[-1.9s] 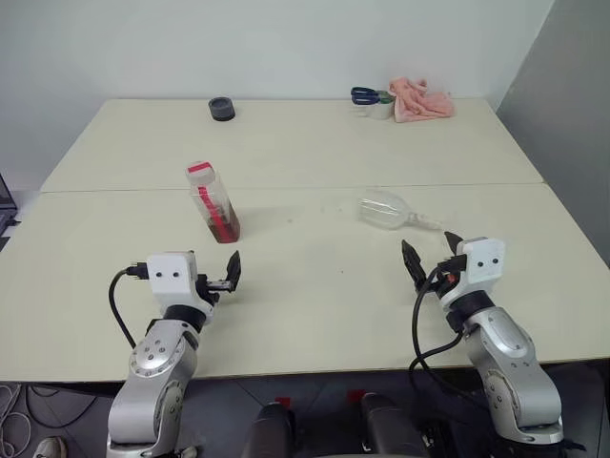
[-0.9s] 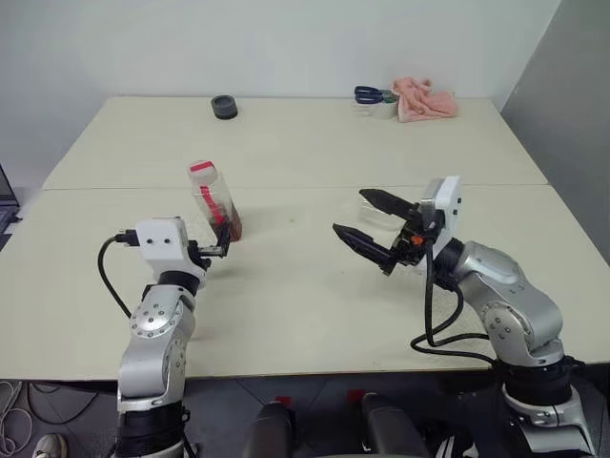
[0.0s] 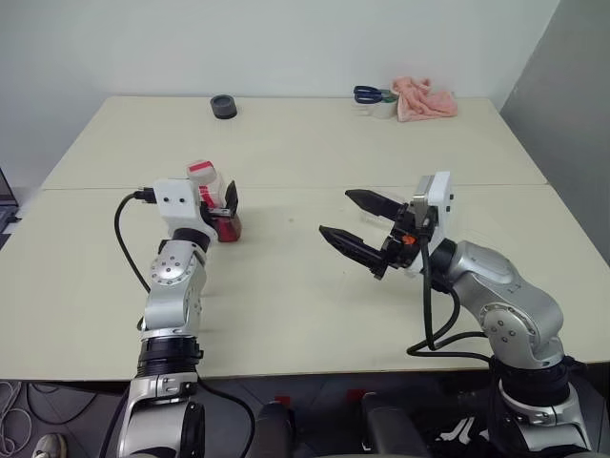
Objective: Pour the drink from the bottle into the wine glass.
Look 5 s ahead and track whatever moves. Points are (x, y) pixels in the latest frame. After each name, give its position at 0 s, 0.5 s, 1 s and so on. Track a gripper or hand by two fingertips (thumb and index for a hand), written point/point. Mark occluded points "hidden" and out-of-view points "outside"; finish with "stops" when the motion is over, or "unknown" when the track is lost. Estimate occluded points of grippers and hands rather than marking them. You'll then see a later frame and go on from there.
clear bottle with red tape and brown drink: (215, 204) (215, 205) (277, 202) (312, 208) (326, 213) (314, 238) (315, 238) (321, 229) (321, 240) (321, 256) (319, 250)
white bottle cap with red stripe: (201, 171) (202, 172) (273, 167) (313, 173) (331, 177) (316, 191) (315, 193) (322, 187) (323, 199) (323, 216) (320, 209)
left gripper: (187, 180)/(234, 180) (193, 182)/(229, 180) (265, 176)/(297, 183) (304, 184)/(335, 197) (321, 192)/(350, 207) (332, 214)/(347, 233) (325, 208)/(345, 227) (324, 202)/(347, 220) (329, 214)/(350, 233) (335, 230)/(353, 252) (331, 224)/(350, 244)
right gripper: (318, 227)/(345, 192) (320, 224)/(348, 190) (301, 193)/(333, 161) (300, 185)/(327, 159) (306, 177)/(325, 162) (293, 202)/(297, 176) (317, 203)/(334, 167) (302, 195)/(327, 164) (307, 209)/(326, 173) (321, 229)/(330, 185) (325, 224)/(339, 182)

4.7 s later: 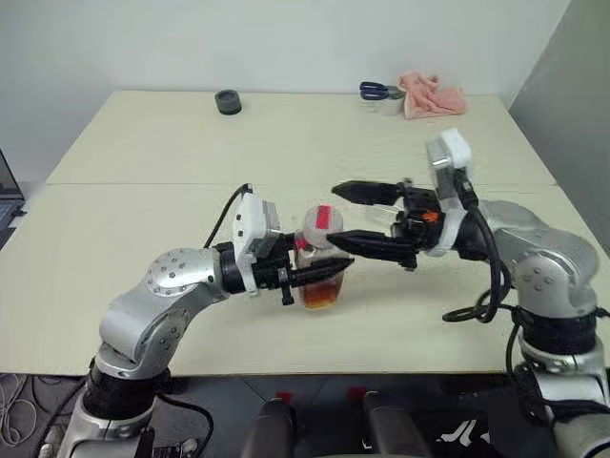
clear bottle with red tape and brown drink: (320, 262) (320, 245) (322, 232) (320, 229) (319, 226) (314, 218) (317, 226) (299, 234) (303, 224) (278, 215) (191, 186)
white bottle cap with red stripe: (323, 222) (320, 204) (321, 191) (319, 187) (317, 184) (318, 166) (336, 125) (408, 219) (428, 271) (441, 277) (441, 277)
left gripper: (337, 237)/(355, 260) (329, 218)/(349, 238) (324, 205)/(348, 223) (322, 203)/(346, 221) (320, 200)/(344, 218) (319, 186)/(343, 203) (324, 198)/(349, 215) (303, 205)/(330, 221) (307, 195)/(334, 210) (276, 188)/(305, 198) (171, 163)/(208, 161)
right gripper: (326, 237)/(332, 190) (319, 217)/(337, 176) (304, 198)/(334, 159) (301, 198)/(326, 163) (298, 198)/(318, 166) (300, 176)/(322, 153) (315, 138)/(341, 114) (392, 224)/(413, 212) (406, 259)/(434, 251) (381, 246)/(415, 225) (333, 239)/(354, 196)

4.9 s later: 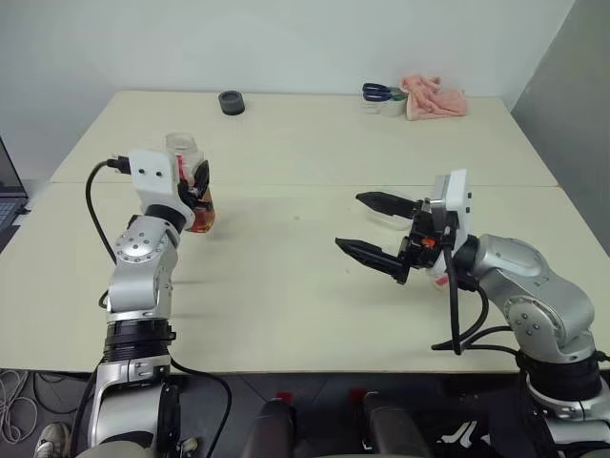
clear bottle with red tape and brown drink: (192, 184) (190, 194) (188, 204) (185, 205) (186, 206) (184, 207) (183, 207) (175, 211) (179, 210) (178, 211) (174, 213)
clear wine glass: (406, 213) (406, 213) (406, 213) (404, 213) (404, 213) (404, 213) (404, 213) (384, 211) (302, 173) (314, 180) (333, 190)
left gripper: (173, 162)/(208, 159) (164, 167)/(210, 168) (161, 186)/(214, 187) (187, 222)/(233, 229) (278, 260)/(310, 291) (299, 255)/(326, 295) (308, 254)/(334, 297) (303, 263)/(330, 305) (255, 275)/(297, 299) (239, 283)/(283, 302) (231, 283)/(275, 301)
right gripper: (335, 239)/(356, 196) (329, 239)/(349, 197) (327, 240)/(348, 200) (343, 237)/(365, 197) (387, 212)/(410, 174) (405, 228)/(417, 193) (418, 229)/(422, 210) (404, 217)/(406, 208) (311, 196)/(319, 188) (316, 205)/(324, 199) (325, 214)/(334, 209)

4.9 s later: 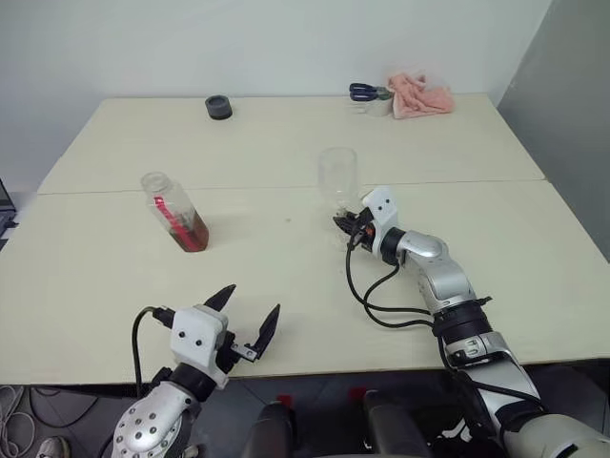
clear bottle with red tape and brown drink: (175, 213) (169, 215) (165, 216) stops
clear wine glass: (340, 194) (306, 175) (292, 177) (293, 179) (280, 181) (252, 185) (240, 184) (231, 184) (224, 184) stops
left gripper: (236, 284)/(279, 303) (212, 278)/(260, 290) (201, 271)/(251, 282) (200, 266)/(250, 278) (197, 266)/(247, 278) (192, 269)/(241, 281) (192, 266)/(242, 278) (193, 264)/(242, 276) (194, 262)/(244, 275) stops
right gripper: (333, 218)/(341, 212) (297, 201)/(305, 195) (283, 201)/(293, 196) (281, 207)/(301, 196) (283, 224)/(307, 208) (315, 224)/(316, 198) (315, 202)/(321, 193) (307, 197)/(316, 192) (298, 203)/(309, 195) (301, 209)/(313, 199) (298, 215)/(315, 200)

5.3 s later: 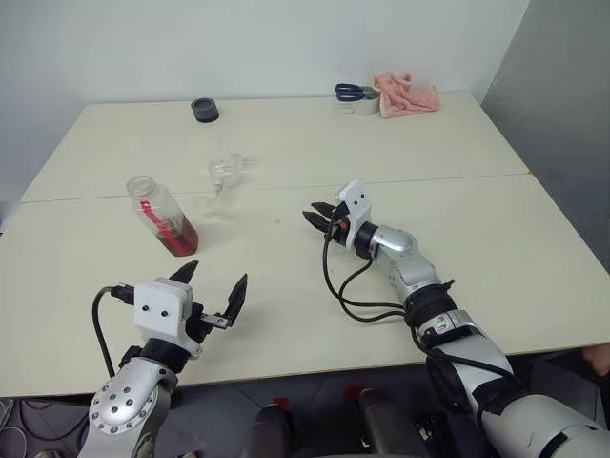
clear wine glass: (222, 184) (222, 184) (222, 184) (282, 189) (326, 195) (334, 198) (337, 198) (339, 198) (339, 198) (338, 196) (328, 173)
left gripper: (198, 260)/(247, 273) (197, 262)/(246, 275) (197, 262)/(246, 275) (200, 261)/(248, 275) (205, 261)/(252, 275) (210, 262)/(257, 276) (218, 274)/(264, 284) (226, 285)/(272, 293) (233, 291)/(279, 299) (235, 296)/(282, 303) (226, 292)/(273, 301)
right gripper: (302, 212)/(311, 203) (295, 219)/(318, 199) (296, 222)/(320, 200) (297, 224)/(322, 202) (301, 216)/(325, 192) (307, 202)/(329, 175) (312, 201)/(333, 179) (323, 205)/(343, 181) (331, 208)/(347, 188) (337, 205)/(348, 192) (328, 191)/(338, 185)
human hand: (585, 356)/(600, 374) outside (268, 152)/(231, 129) (308, 169)/(271, 161) outside outside outside outside outside outside outside

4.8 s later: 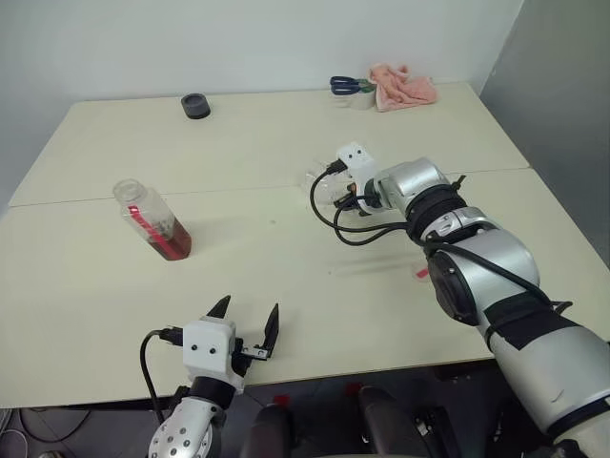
clear wine glass: (334, 191) (319, 145) (337, 173) (351, 196) (359, 206) (306, 170) (296, 189) stops
left gripper: (231, 295)/(277, 302) (218, 287)/(266, 298) (214, 284)/(261, 296) (211, 284)/(259, 295) (211, 284)/(258, 296) (196, 285)/(247, 296) (185, 287)/(237, 296) (187, 280)/(239, 291) (181, 281)/(234, 290) (171, 285)/(224, 290) (130, 273)/(186, 269)
right gripper: (335, 203)/(344, 196) (319, 172)/(328, 168) (336, 196)/(346, 192) (347, 215)/(357, 212) (349, 228)/(359, 225) (295, 196)/(304, 192) (291, 208)/(301, 203) (280, 219)/(307, 203) (298, 224)/(327, 204) (332, 228)/(359, 205) (332, 273)/(345, 230)
human hand: outside outside outside outside (581, 198)/(585, 201) (573, 200)/(573, 209) (564, 201)/(571, 212) (563, 204)/(570, 213) (562, 203)/(567, 212) stops

